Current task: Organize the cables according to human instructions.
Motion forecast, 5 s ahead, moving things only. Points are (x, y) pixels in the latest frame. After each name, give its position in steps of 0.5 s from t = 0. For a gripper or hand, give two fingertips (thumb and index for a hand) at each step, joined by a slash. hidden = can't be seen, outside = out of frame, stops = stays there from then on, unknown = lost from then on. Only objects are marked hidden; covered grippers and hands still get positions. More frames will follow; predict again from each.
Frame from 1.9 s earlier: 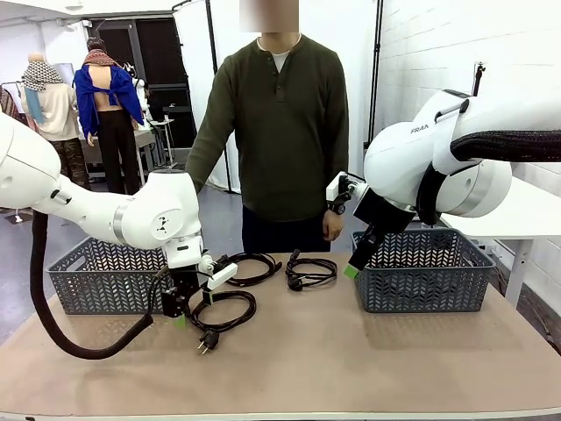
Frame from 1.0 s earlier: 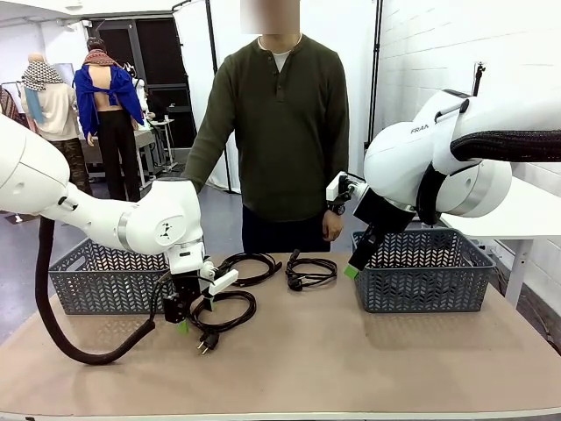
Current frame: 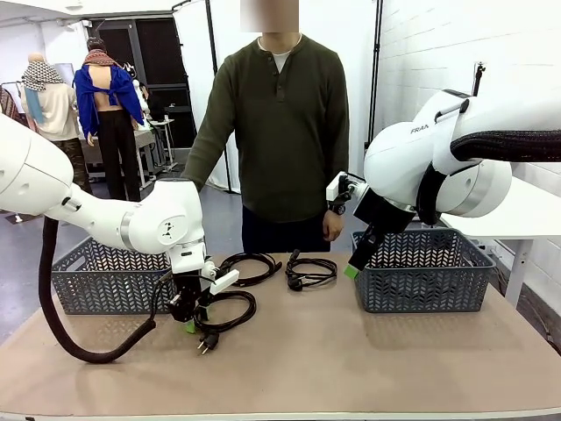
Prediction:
coiled black power cable: (222, 316) (221, 305) (220, 294) (219, 283) (198, 242) (162, 210) (125, 213) (120, 228) (124, 234) (127, 239) (130, 245)
hand on the left: (168, 227)/(153, 233) (169, 227)/(153, 233) (169, 228)/(153, 233) (169, 228)/(153, 232) (196, 232)/(183, 236) (238, 239)/(233, 241) stops
robot's left gripper: (192, 331)/(205, 320) (197, 327)/(201, 324) (203, 321)/(207, 318) (204, 294)/(207, 291) (194, 246)/(197, 242) (149, 221)/(152, 218) (119, 224)/(122, 221) (115, 238)/(117, 234) (120, 249)/(122, 246) (123, 250)/(125, 246) (127, 257)/(129, 254)

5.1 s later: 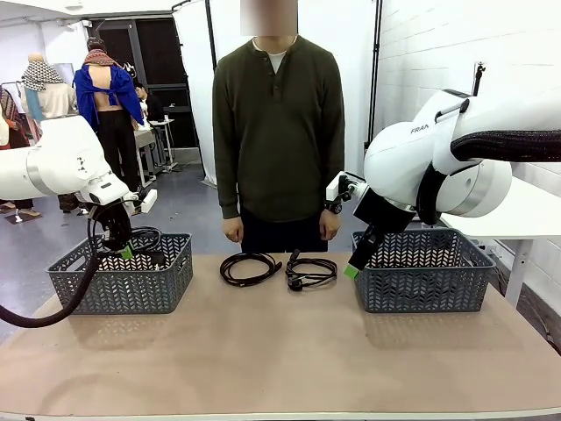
coiled black power cable: (131, 246) (134, 246) (133, 286) stops
hand on the left: (239, 240)/(235, 242) (240, 241)/(236, 243) (242, 241)/(238, 243) (241, 241)/(237, 243) (240, 241)/(236, 243) (240, 241)/(236, 243) (240, 241)/(236, 243) (241, 241)/(237, 243) (242, 241)/(238, 243) (245, 241)/(241, 243) (258, 234)/(253, 236)
hand on the right: (322, 237)/(326, 240) (323, 238)/(327, 241) (323, 237)/(328, 240) (323, 237)/(328, 240) (322, 237)/(326, 240) (322, 237)/(326, 240) (322, 237)/(326, 240) (323, 237)/(328, 240) (323, 236)/(328, 239) (352, 230)/(359, 233) (380, 226)/(394, 231)
robot's left gripper: (129, 257)/(130, 254) (132, 258)/(134, 254) (125, 262)/(131, 250) (122, 256)/(131, 237) (121, 250)/(131, 231) (122, 251)/(132, 233) (131, 249)/(138, 230) (146, 262)/(149, 242) (159, 287)/(159, 264) stops

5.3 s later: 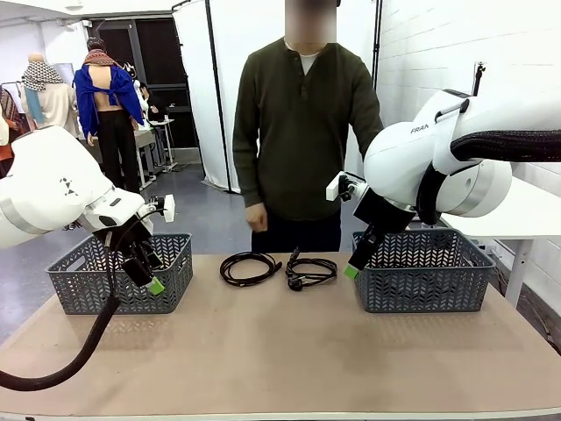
hand on the left: (266, 229)/(260, 232) (319, 71)/(324, 68) (311, 54)/(321, 54) (289, 146)/(289, 153) (262, 213)/(256, 221) (237, 236)/(232, 239) (239, 237)/(235, 241) stops
hand on the right: (396, 225)/(415, 230) (397, 225)/(416, 230) (394, 225)/(413, 230) (389, 227)/(411, 230) stops
robot's right gripper: (363, 253)/(349, 275) (363, 253)/(349, 275) (363, 253)/(349, 275) (360, 251)/(343, 271) (341, 242)/(316, 255) (326, 238)/(299, 249) (325, 236)/(298, 247) (325, 237)/(297, 247) (326, 239)/(295, 246) (316, 248)/(285, 253) (315, 255)/(285, 260)

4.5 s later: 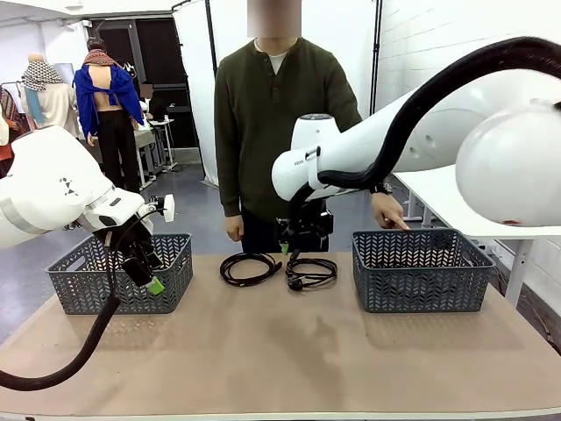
robot's right gripper: (316, 248)/(285, 253) (315, 255)/(285, 260) (312, 256)/(281, 260) (311, 256)/(281, 260) (311, 261)/(281, 264) (311, 264)/(280, 267) (312, 266)/(282, 269) (311, 269)/(282, 271) (311, 272)/(282, 275) (311, 274)/(282, 277) (302, 276)/(288, 277)

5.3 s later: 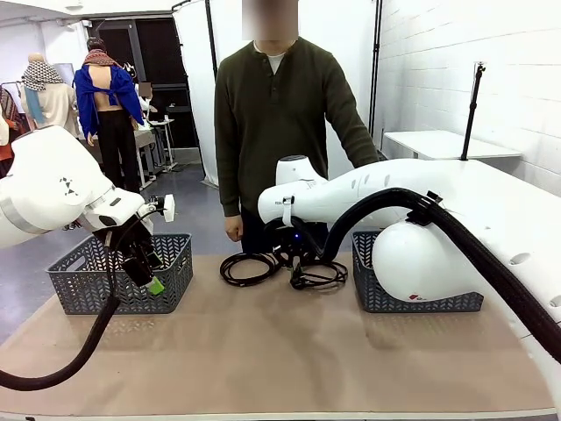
coiled black power cable: (316, 272) (318, 271) (314, 260) (309, 239) (314, 232) (315, 231) (310, 224) (319, 204) (343, 200) (378, 202) (400, 215)
hand on the right: (385, 227)/(409, 230) (385, 227)/(409, 230) (384, 227)/(409, 230) (383, 227)/(409, 230) (359, 230)/(375, 232) (326, 234)/(332, 237) (327, 235)/(332, 238) stops
robot's right gripper: (299, 276)/(292, 277) (301, 275)/(294, 275) (297, 258)/(290, 258) (292, 237)/(286, 239) (307, 233)/(303, 236) (307, 236)/(303, 239) (300, 229)/(297, 232) (319, 206)/(317, 210) (347, 204)/(347, 208) (382, 206)/(382, 210) (404, 219)/(405, 223)

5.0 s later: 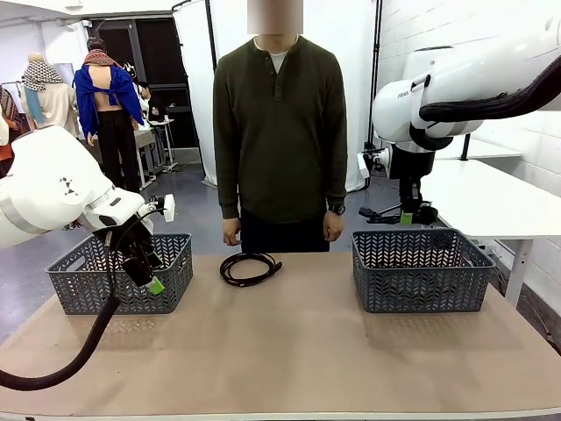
coiled black power cable: (400, 215) (401, 218) (402, 218) (406, 223) (415, 230) (413, 235) (411, 245) (411, 264) (410, 282) stops
robot's right gripper: (404, 219)/(405, 223) (406, 222)/(407, 226) (406, 222)/(407, 226) (413, 229)/(414, 233) (420, 233)/(422, 237) (418, 240)/(420, 244) (415, 243)/(418, 247) (417, 245)/(420, 250) (415, 234)/(423, 247) (414, 228)/(425, 244) (415, 228)/(425, 244)

